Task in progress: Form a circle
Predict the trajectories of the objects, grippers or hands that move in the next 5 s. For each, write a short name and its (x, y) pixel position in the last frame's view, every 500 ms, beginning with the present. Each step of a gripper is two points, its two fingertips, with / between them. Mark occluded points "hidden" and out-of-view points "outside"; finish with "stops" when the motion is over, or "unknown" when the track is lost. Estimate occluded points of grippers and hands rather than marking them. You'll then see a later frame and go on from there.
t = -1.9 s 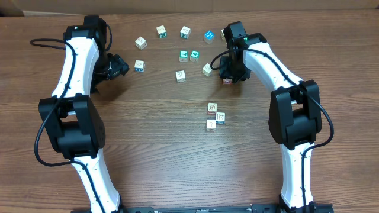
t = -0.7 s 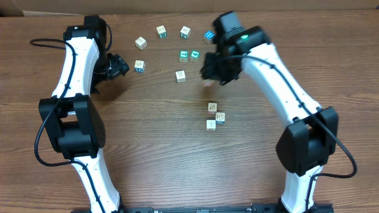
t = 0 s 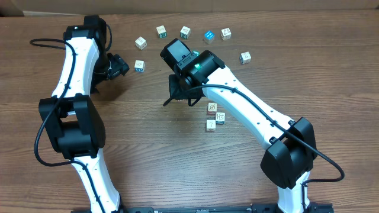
wooden letter block with red side: (182, 96) (184, 103) (187, 108) (189, 111) stops
robot's right gripper: (179, 93)/(185, 93) (182, 100)/(188, 100) (185, 105)/(191, 105) (189, 111)/(194, 110) (188, 111)/(195, 111) (186, 111)/(197, 110) (185, 111)/(197, 111) (185, 111)/(197, 111) (186, 111)/(196, 111) (180, 111)/(203, 111) (181, 111)/(202, 111)

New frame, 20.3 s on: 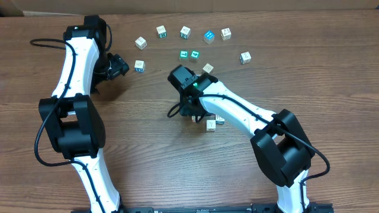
robot's left gripper: (99, 92)/(122, 76) (99, 92)/(122, 76) (99, 92)/(122, 76) (99, 92)/(122, 76) (99, 83)/(121, 67) (112, 87)/(119, 81) (139, 99)/(141, 99) (160, 114)/(165, 113) (174, 119)/(189, 120) (178, 117)/(195, 117) (178, 117)/(195, 117)
robot's right gripper: (189, 109)/(202, 109) (229, 83)/(247, 87) (265, 72)/(291, 86) (267, 69)/(292, 83) stops

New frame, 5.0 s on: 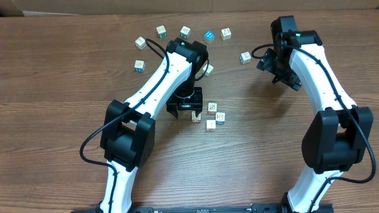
robot's left gripper: (178, 117)/(195, 117) (181, 117)/(201, 117) (181, 117)/(202, 117) (185, 117)/(199, 117) (187, 116)/(198, 116) stops

